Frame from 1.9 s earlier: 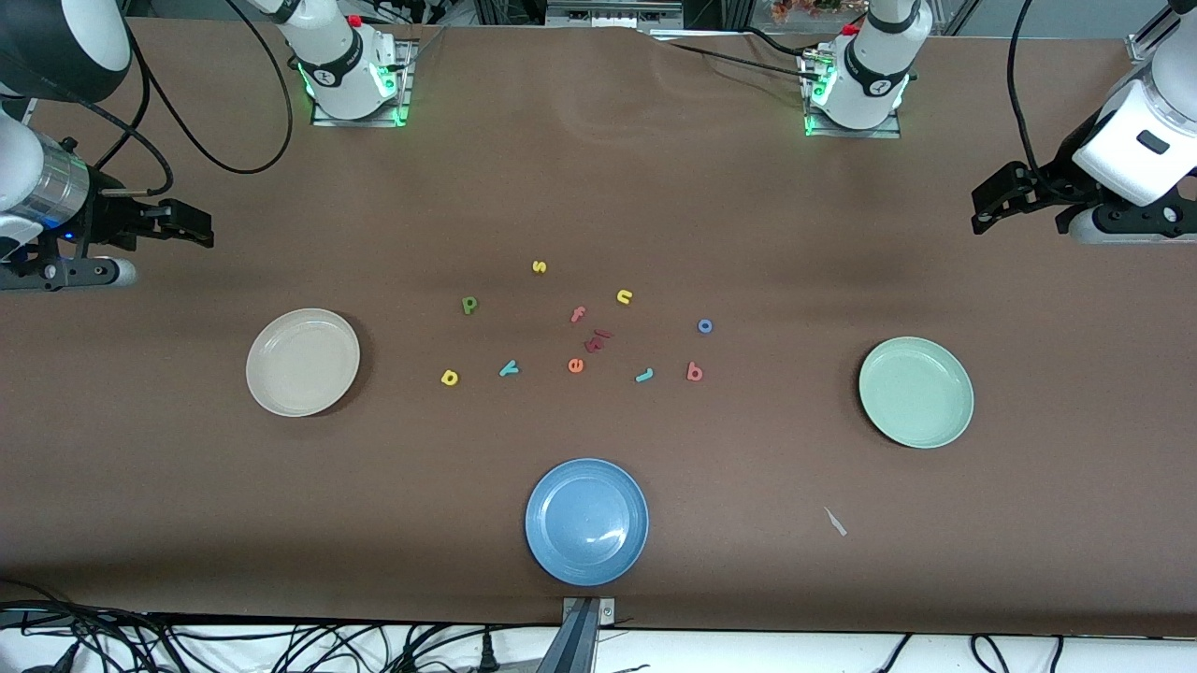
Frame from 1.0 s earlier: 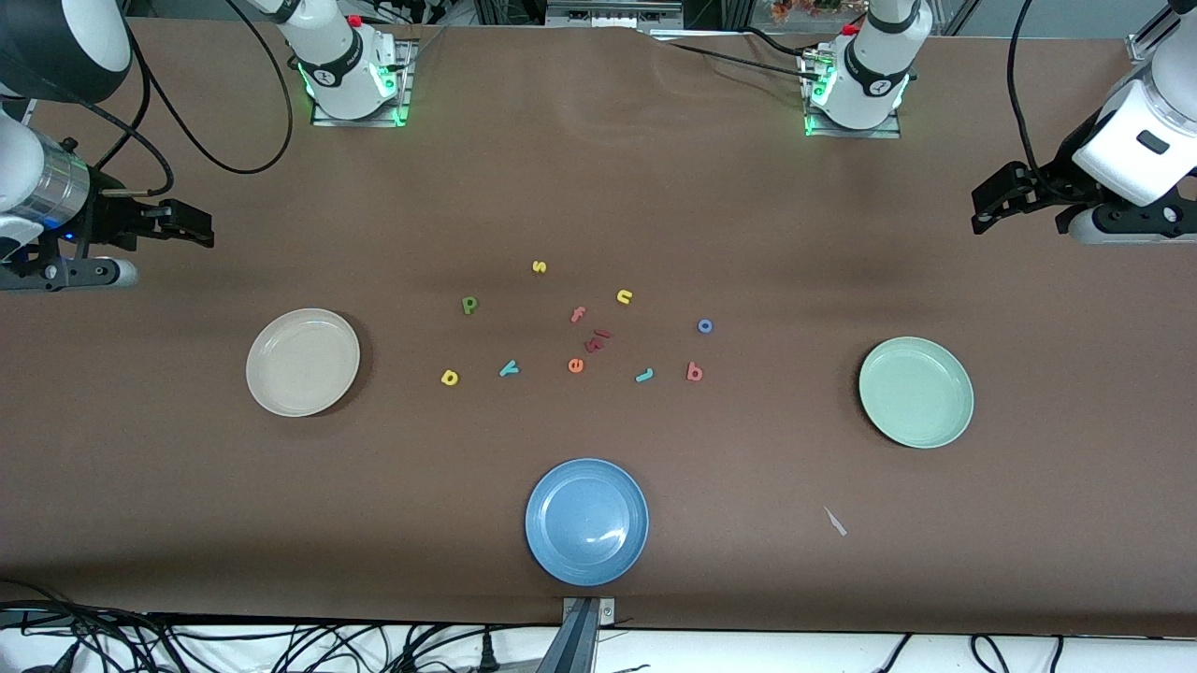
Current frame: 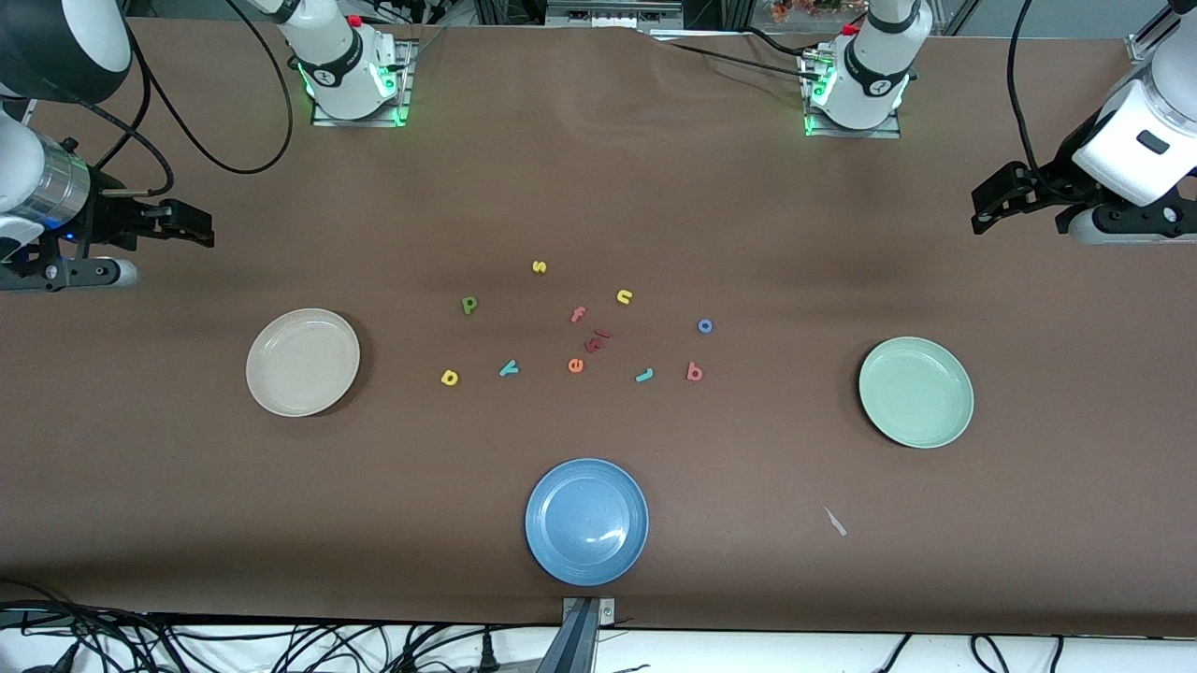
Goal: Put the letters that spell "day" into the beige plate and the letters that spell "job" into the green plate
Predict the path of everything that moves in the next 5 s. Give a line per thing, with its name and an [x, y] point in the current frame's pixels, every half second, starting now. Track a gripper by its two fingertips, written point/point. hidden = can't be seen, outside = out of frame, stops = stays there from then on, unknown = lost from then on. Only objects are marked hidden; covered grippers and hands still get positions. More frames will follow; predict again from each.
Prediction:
robot's left gripper: [975, 227]/[1052, 227] [969, 226]/[1044, 226] [890, 232]/[958, 239] [787, 288]/[845, 301] [704, 342]/[747, 355] [677, 362]/[715, 369] [674, 370]/[711, 376] [685, 373]/[701, 375] [720, 365]/[735, 367] [853, 372]/[869, 376] [886, 373]/[901, 377]
robot's right gripper: [139, 244]/[209, 241] [158, 244]/[226, 238] [229, 249]/[294, 235] [351, 274]/[410, 267] [402, 297]/[453, 290] [436, 309]/[483, 301] [446, 313]/[483, 307] [464, 308]/[488, 305] [469, 308]/[482, 307] [423, 321]/[438, 319] [327, 351]/[341, 347]

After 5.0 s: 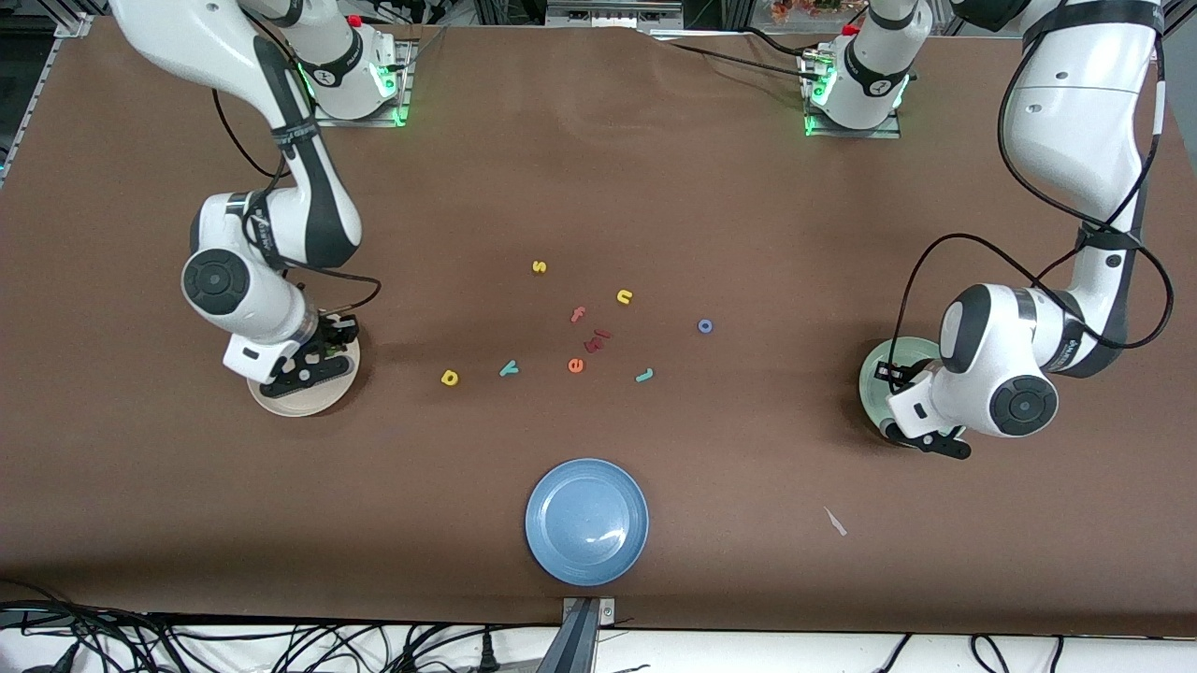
yellow letter a: [449, 378] [449, 378] [449, 378] [449, 378] hidden hidden hidden hidden hidden [325, 380] hidden
robot's left gripper: [886, 373]/[901, 377] [872, 366]/[886, 371] [861, 363]/[892, 374] [805, 338]/[856, 351] [724, 318]/[773, 319] [688, 309]/[724, 308] [687, 323]/[716, 323] [694, 326]/[708, 326] [734, 332]/[748, 333] [860, 356]/[874, 361] [911, 355]/[925, 361]
robot's right gripper: [327, 351]/[342, 346] [310, 367]/[332, 358] [337, 371]/[385, 352] [402, 375]/[445, 348] [420, 396]/[454, 360] [433, 395]/[464, 357] [444, 387]/[457, 371] [432, 384]/[441, 372] [335, 381]/[348, 373] [306, 381]/[336, 367] [358, 375]/[408, 368]

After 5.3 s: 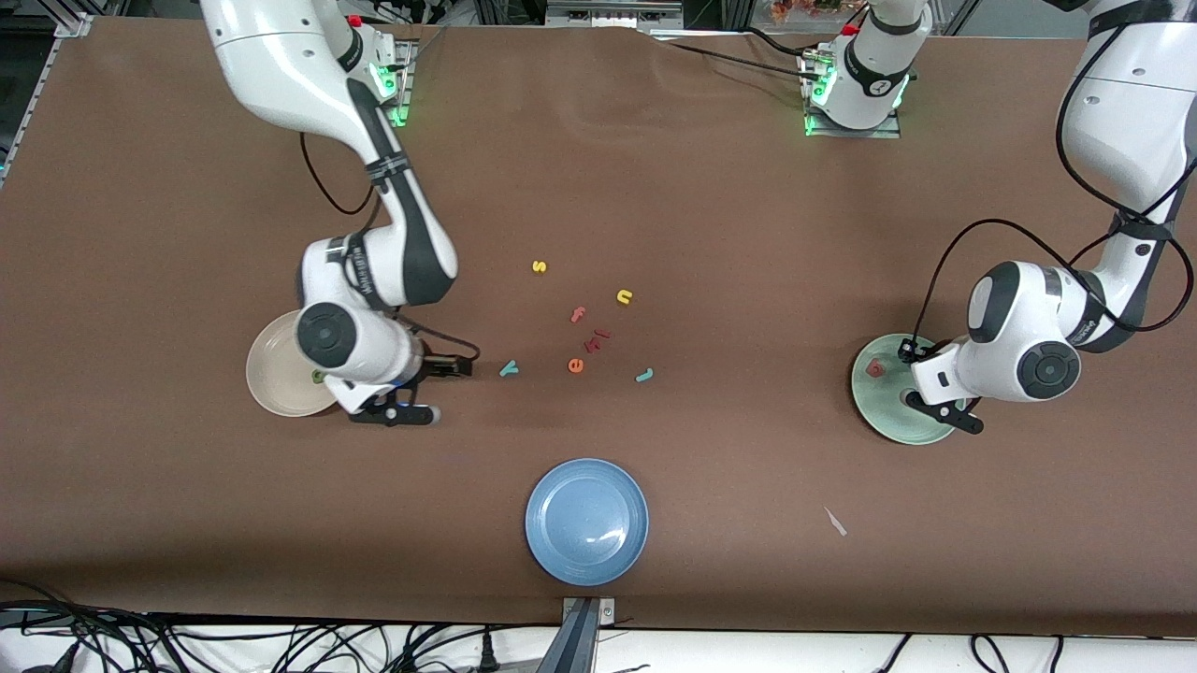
teal letter y: [509, 368] [509, 368] hidden hidden hidden hidden hidden hidden hidden [327, 359] hidden
robot's left gripper: [905, 356]/[920, 363] [884, 352]/[926, 373] [831, 345]/[877, 375] [721, 320]/[766, 349] [654, 354]/[694, 383] [631, 342]/[661, 377] [636, 353]/[656, 378] [634, 356]/[648, 376] [636, 365]/[641, 372] [667, 389]/[673, 396] [772, 403]/[780, 409]
robot's right gripper: [409, 369]/[459, 371] [463, 361]/[512, 363] [475, 364]/[523, 360] [485, 369]/[527, 363] [495, 372]/[520, 369] [493, 372]/[512, 370] [427, 383]/[447, 378] [344, 356]/[363, 349] [296, 355]/[325, 344] [298, 362]/[349, 343] [330, 343]/[384, 332]

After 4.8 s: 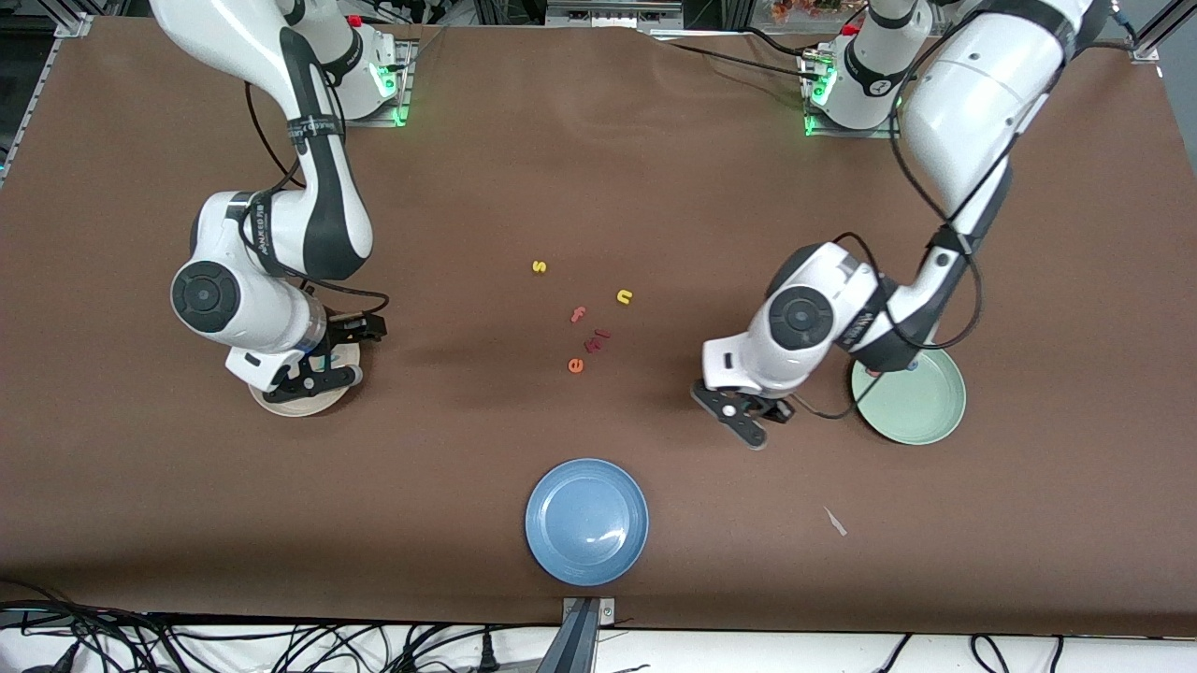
robot's left gripper: [739, 399]/[746, 405] [872, 401]/[879, 407] [909, 365]/[916, 370] [889, 364]/[896, 370] [887, 364]/[893, 370] [889, 363]/[915, 384] [918, 333]/[963, 367] [907, 289]/[968, 324] [977, 286]/[1050, 306] [973, 245]/[1047, 251] [967, 225]/[1044, 231]
robot's right gripper: [322, 349]/[374, 336] [343, 323]/[399, 315] [311, 295]/[375, 292] [176, 270]/[247, 261] [122, 238]/[196, 234] [124, 241]/[195, 240] [121, 254]/[193, 252] stops

